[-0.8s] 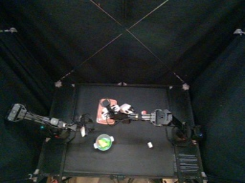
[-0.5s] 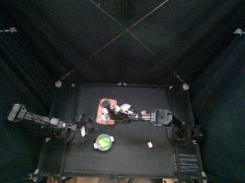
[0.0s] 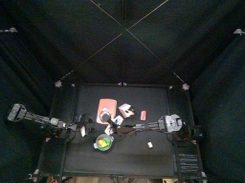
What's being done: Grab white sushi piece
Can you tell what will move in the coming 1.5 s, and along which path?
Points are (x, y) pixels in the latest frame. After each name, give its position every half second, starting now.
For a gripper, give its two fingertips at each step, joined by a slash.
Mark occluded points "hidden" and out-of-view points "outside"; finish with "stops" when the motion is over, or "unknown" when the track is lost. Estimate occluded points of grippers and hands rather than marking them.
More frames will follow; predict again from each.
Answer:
right gripper: (107, 131)/(115, 121) (120, 138)/(129, 129) (133, 144)/(142, 136) (145, 151)/(155, 144)

